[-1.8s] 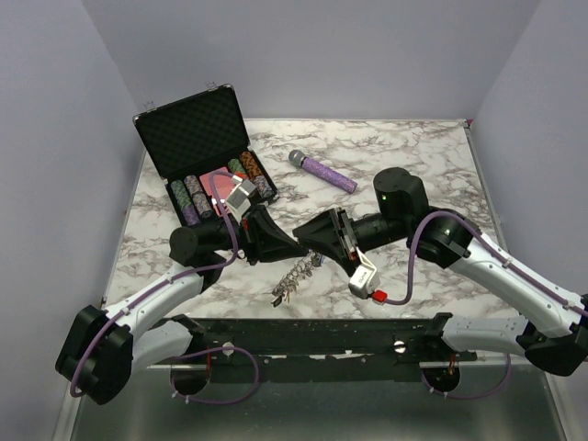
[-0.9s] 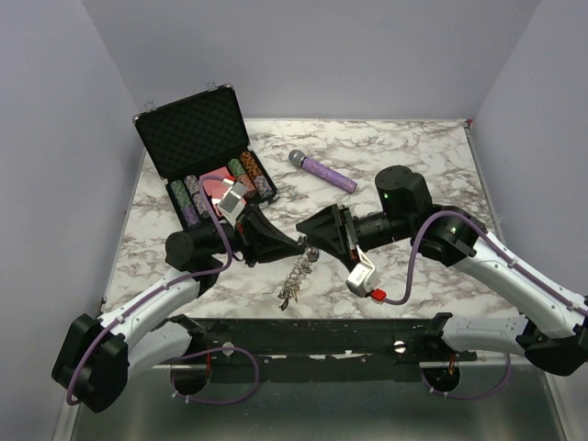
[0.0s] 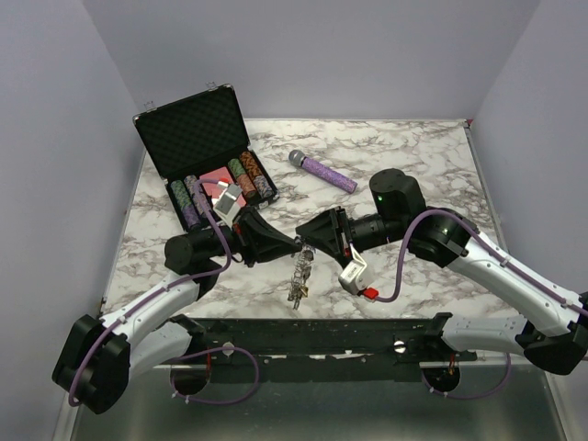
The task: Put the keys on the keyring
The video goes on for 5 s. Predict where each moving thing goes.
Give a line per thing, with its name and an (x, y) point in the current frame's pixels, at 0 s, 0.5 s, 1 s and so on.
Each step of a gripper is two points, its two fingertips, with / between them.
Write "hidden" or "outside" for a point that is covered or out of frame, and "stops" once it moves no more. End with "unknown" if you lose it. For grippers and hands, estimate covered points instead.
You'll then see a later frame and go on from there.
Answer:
large metal keyring disc with keys: (301, 268) (299, 266) (299, 266) (299, 267) (300, 269) (301, 263) (302, 258) (302, 255) (302, 251) (309, 243) (310, 232)
key with blue tag: (310, 252) (311, 249) (311, 249) (310, 249) (310, 251) (310, 244) (311, 238) (310, 234) (310, 231) (310, 225) (305, 218)
robot's left gripper: (301, 245)/(301, 245) (299, 241)/(299, 241) (298, 239)/(298, 239) (300, 242)/(300, 242) (300, 244)/(300, 244) (300, 241)/(300, 241) (303, 229)/(303, 229) (303, 227)/(303, 227) (302, 222)/(302, 222) (307, 217)/(307, 217) (311, 206)/(311, 206)
robot's right gripper: (301, 237)/(297, 230) (301, 233)/(299, 231) (301, 231)/(301, 230) (301, 230)/(301, 230) (298, 233)/(296, 230) (296, 230)/(294, 227) (295, 220)/(294, 217) (297, 217)/(294, 213) (297, 212)/(295, 208) (298, 207)/(296, 202) (300, 198)/(298, 192)

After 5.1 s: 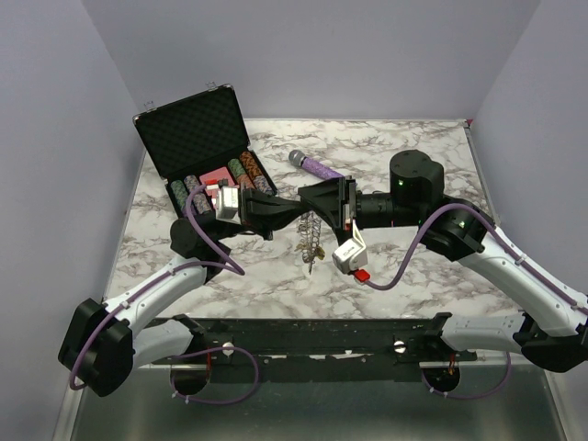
large metal keyring disc with keys: (310, 231) (311, 228) (310, 229) (309, 228) (306, 232) (300, 236) (291, 251) (287, 268) (279, 283) (275, 289) (275, 289)
key with blue tag: (304, 217) (302, 214) (304, 207) (297, 197) (299, 195) (303, 195) (321, 206) (358, 233) (385, 267) (396, 278) (387, 271)
robot's left gripper: (312, 204)/(312, 204) (310, 199)/(310, 199) (307, 201)/(307, 201) (306, 201)/(306, 201) (305, 206)/(305, 206) (301, 212)/(301, 212) (290, 225)/(290, 225) (288, 249)/(288, 249) (278, 267)/(278, 267) (273, 274)/(273, 274) (273, 276)/(273, 276)
robot's right gripper: (301, 197)/(299, 190) (301, 191)/(299, 184) (304, 189)/(302, 182) (306, 188)/(304, 183) (305, 188)/(305, 188) (309, 189)/(309, 189) (325, 196)/(325, 196) (364, 220)/(364, 220) (390, 258)/(390, 258) (404, 276)/(404, 276) (386, 262)/(386, 262)

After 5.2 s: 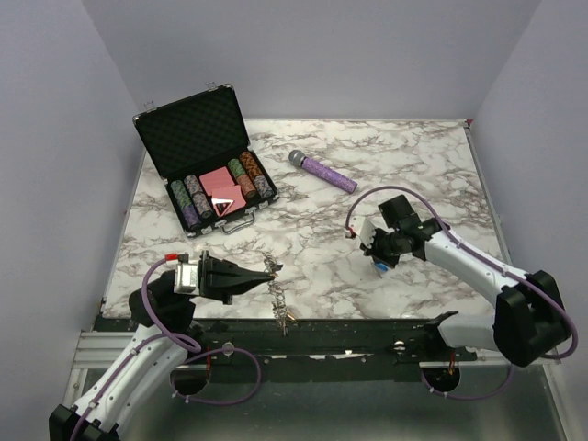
large metal keyring disc with keys: (276, 289) (275, 290) (275, 290) (275, 290) (274, 290) (278, 287) (284, 282) (290, 277) (291, 272) stops
key with blue tag: (380, 267) (373, 264) (365, 260) stops
robot's left gripper: (273, 275)/(273, 275) (272, 276)/(272, 276) (272, 276)/(272, 276) (272, 276)/(272, 276) (272, 276)/(272, 276) (273, 275)/(273, 275) (279, 271)/(279, 271) (287, 259)/(287, 259) (292, 256)/(292, 256) stops
robot's right gripper: (376, 260)/(376, 260) (360, 249)/(360, 249) (357, 250)/(357, 250) (355, 251)/(356, 249) (351, 251)/(355, 244) (340, 241)/(345, 230) (333, 251)/(323, 231) (311, 249)/(303, 232) (299, 254)/(293, 241) (298, 257)/(294, 247) (297, 258)/(293, 250)

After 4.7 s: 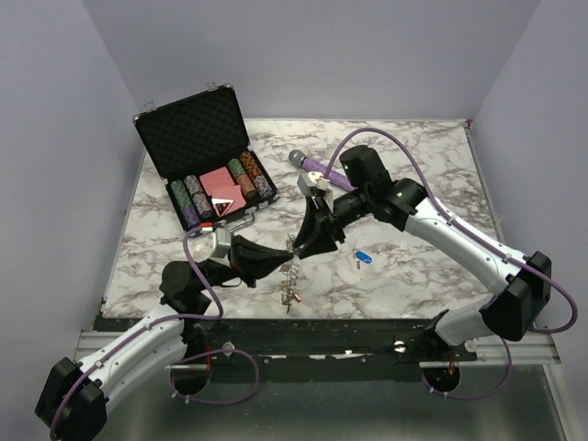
large metal keyring disc with keys: (289, 270) (291, 270) (291, 268) (292, 266) (291, 264) (289, 262) (289, 263) (287, 259) (292, 258) (309, 247) (316, 242)
robot's left gripper: (292, 253)/(292, 253) (294, 253)/(294, 253) (291, 251)/(291, 251) (287, 247)/(287, 247) (286, 244)/(286, 244) (286, 243)/(286, 243) (287, 244)/(287, 244) (284, 239)/(284, 239) (290, 237)/(290, 237) (317, 223)/(317, 223) (330, 220)/(330, 220)
robot's right gripper: (298, 256)/(294, 247) (296, 258)/(293, 251) (302, 264)/(295, 248) (308, 270)/(301, 254) (312, 279)/(304, 266) (313, 280)/(303, 267) (308, 274)/(301, 260) (307, 272)/(300, 257) (312, 257)/(308, 239) (345, 233)/(348, 218) (351, 230)/(355, 216)

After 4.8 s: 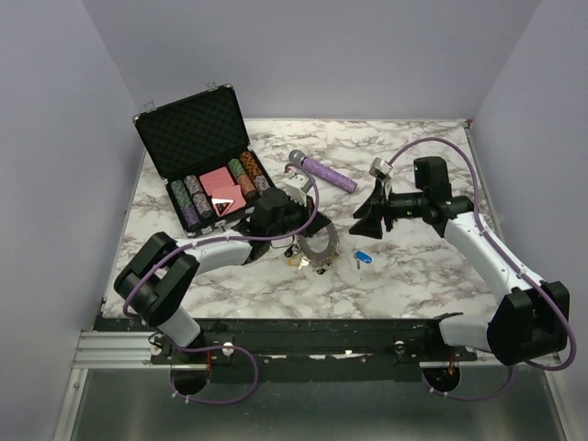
large metal keyring disc with keys: (318, 242) (313, 243) (308, 244) stops
robot's left gripper: (329, 219)/(329, 219) (327, 221)/(327, 221) (311, 208)/(325, 212) (259, 202)/(281, 212) (251, 215)/(276, 229) stops
robot's right gripper: (350, 230)/(354, 216) (352, 229)/(356, 216) (349, 237)/(354, 226) (334, 234)/(338, 225) (332, 238)/(336, 234) (334, 240)/(337, 237) stops

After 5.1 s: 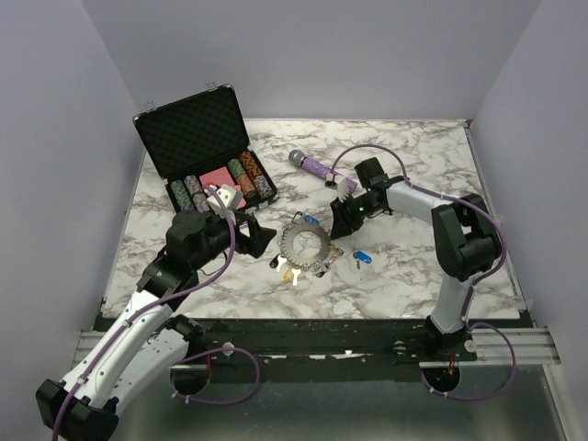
robot's left gripper: (251, 215)/(275, 230) (249, 215)/(274, 229) (249, 214)/(274, 229) (249, 214)/(274, 229) (264, 230)/(283, 234) (279, 228)/(288, 228) (278, 229)/(284, 230) (277, 235)/(282, 236) (275, 236)/(281, 236) (259, 232)/(278, 233) (252, 235)/(270, 236)
robot's right gripper: (331, 238)/(333, 235) (322, 221)/(321, 211) (321, 216)/(316, 206) (322, 233)/(316, 223) (323, 243)/(321, 235) (328, 241)/(327, 233) (328, 240)/(327, 232) (328, 240)/(327, 232) (329, 245)/(327, 236) (319, 262)/(318, 253) (313, 273)/(306, 260)

